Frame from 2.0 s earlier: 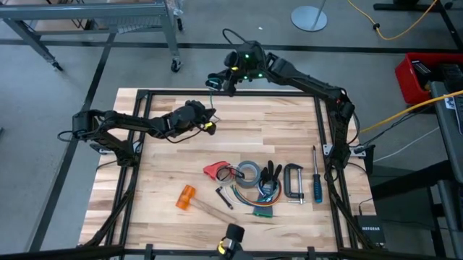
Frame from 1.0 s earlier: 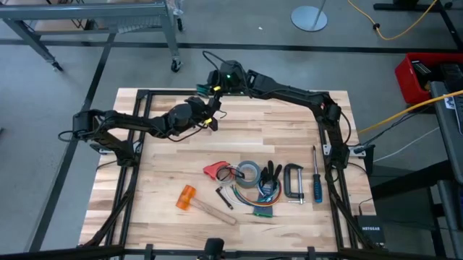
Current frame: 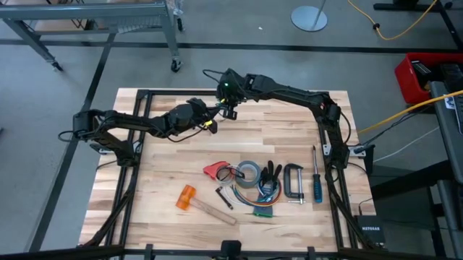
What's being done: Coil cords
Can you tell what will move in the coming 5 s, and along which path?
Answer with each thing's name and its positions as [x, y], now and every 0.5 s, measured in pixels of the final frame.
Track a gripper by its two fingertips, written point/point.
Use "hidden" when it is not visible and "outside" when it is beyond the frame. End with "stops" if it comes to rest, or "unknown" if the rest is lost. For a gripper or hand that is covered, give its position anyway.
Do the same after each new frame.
spool of green wire: [221, 105] [221, 105] [222, 106] [225, 103] [236, 99] [249, 101] [249, 104] [249, 98] stops
robot's left gripper: [220, 108]/[220, 108] [219, 111]/[219, 111] [219, 113]/[220, 113] [219, 110]/[220, 111] [216, 104]/[218, 106] [214, 107]/[216, 111] [210, 114]/[212, 118] [214, 116]/[215, 121] [218, 113]/[220, 117] [214, 99]/[216, 102] [213, 98]/[216, 101]
robot's right gripper: [224, 100]/[224, 100] [229, 107]/[229, 107] [225, 103]/[225, 103] [224, 99]/[224, 99] [239, 90]/[239, 90] [253, 95]/[253, 95] [254, 96]/[254, 96] [253, 92]/[253, 92] stops

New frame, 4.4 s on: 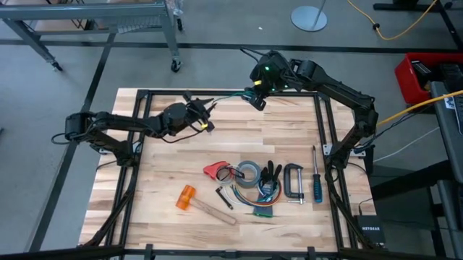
spool of green wire: [248, 95] [247, 95] [247, 95] [238, 90] [215, 85] [204, 88] [208, 96] [221, 106] [227, 108] stops
robot's right gripper: [252, 91]/[252, 90] [251, 91]/[251, 91] [251, 90]/[251, 90] [242, 84]/[242, 84] [220, 78]/[220, 78] [207, 82]/[207, 82] [209, 92]/[209, 92] [223, 104]/[223, 104] [228, 101]/[228, 101] [226, 105]/[226, 105] [227, 108]/[227, 108]

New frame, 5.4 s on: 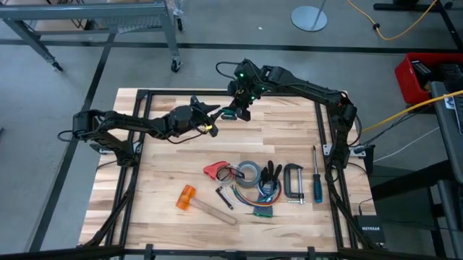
spool of green wire: [229, 114] [230, 118] [225, 116] [218, 111] [212, 106] [204, 120] [196, 139] [191, 150] stops
robot's left gripper: [219, 104]/[222, 109] [224, 112]/[226, 116] [226, 115]/[226, 115] [224, 114]/[224, 114] [214, 107]/[214, 107] [190, 120]/[190, 120] [191, 144]/[191, 144] [188, 151]/[188, 151] [184, 158]/[184, 158] stops
robot's right gripper: [229, 111]/[229, 111] [228, 115]/[228, 115] [227, 114]/[227, 113] [224, 108]/[224, 106] [241, 94]/[241, 93] [265, 105]/[265, 104] [269, 121]/[269, 120] [266, 126]/[266, 124] stops

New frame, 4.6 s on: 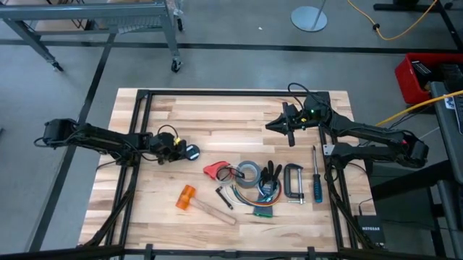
robot's left gripper: [184, 158]/[187, 157] [183, 160]/[185, 159] [182, 160]/[184, 160] [182, 157]/[184, 156] [180, 151]/[183, 150] [183, 153]/[185, 152] [182, 158]/[184, 157] [184, 158]/[186, 157] [181, 158]/[183, 157] [181, 159]/[182, 159] [175, 161]/[175, 161]

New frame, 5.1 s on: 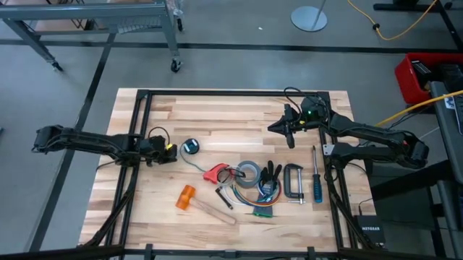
robot's left gripper: [176, 160]/[176, 160] [178, 143]/[178, 144] [174, 137]/[174, 137] [179, 142]/[179, 142] [180, 149]/[180, 149] stops
robot's right gripper: [268, 130]/[268, 129] [281, 124]/[281, 122] [296, 123]/[296, 121] [296, 126]/[296, 125] [288, 129]/[288, 128] [285, 130]/[286, 129] [287, 125]/[288, 124] [287, 126]/[288, 125] [287, 126]/[288, 125] [289, 123]/[290, 122] [286, 133]/[286, 132]

